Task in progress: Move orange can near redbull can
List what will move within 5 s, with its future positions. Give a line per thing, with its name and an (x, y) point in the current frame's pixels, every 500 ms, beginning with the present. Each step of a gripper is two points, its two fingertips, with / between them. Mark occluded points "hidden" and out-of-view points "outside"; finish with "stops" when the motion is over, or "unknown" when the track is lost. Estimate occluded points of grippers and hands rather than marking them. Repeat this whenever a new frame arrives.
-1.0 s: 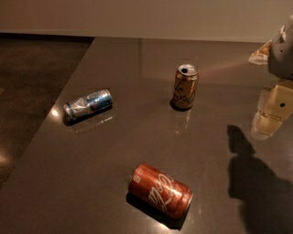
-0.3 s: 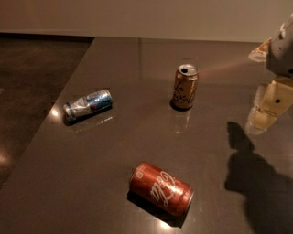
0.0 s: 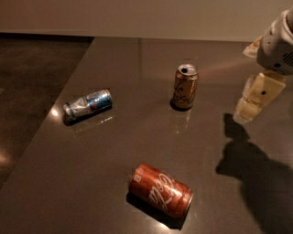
orange LaCroix can: (185, 87) (185, 87) (185, 87) (185, 87) (185, 87) (184, 87) (183, 88) (177, 87) (163, 85) (145, 85) (132, 86)
robot gripper: (238, 120)/(244, 53) (216, 108)/(230, 52) (196, 101)/(215, 54) (183, 101)/(203, 55) (177, 101)/(196, 57) (176, 96)/(190, 63) (174, 92)/(184, 68) (168, 89)/(175, 72) (153, 88)/(160, 70) (135, 88)/(142, 70) (123, 90)/(130, 71)

